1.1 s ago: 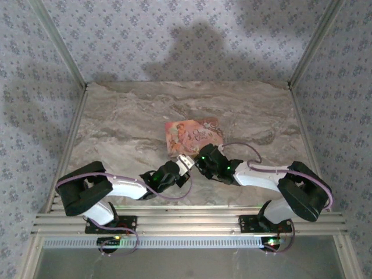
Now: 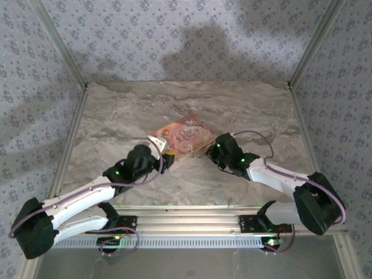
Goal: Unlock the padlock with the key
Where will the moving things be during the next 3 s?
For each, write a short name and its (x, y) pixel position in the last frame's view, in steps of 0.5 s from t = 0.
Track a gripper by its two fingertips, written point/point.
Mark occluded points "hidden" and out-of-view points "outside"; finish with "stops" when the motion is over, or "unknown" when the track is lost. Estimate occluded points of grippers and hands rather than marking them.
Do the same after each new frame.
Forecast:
robot's left gripper: (166, 149)/(173, 153) (143, 139)/(157, 141) (135, 143)/(149, 143) (128, 141)/(146, 141) (106, 131)/(126, 127) (109, 140)/(128, 138) (106, 135)/(126, 134)
robot's right gripper: (208, 152)/(208, 152) (233, 147)/(233, 147) (232, 149)/(232, 150) (233, 135)/(244, 137) (252, 131)/(274, 133) (254, 139)/(274, 142) (251, 133)/(271, 135)

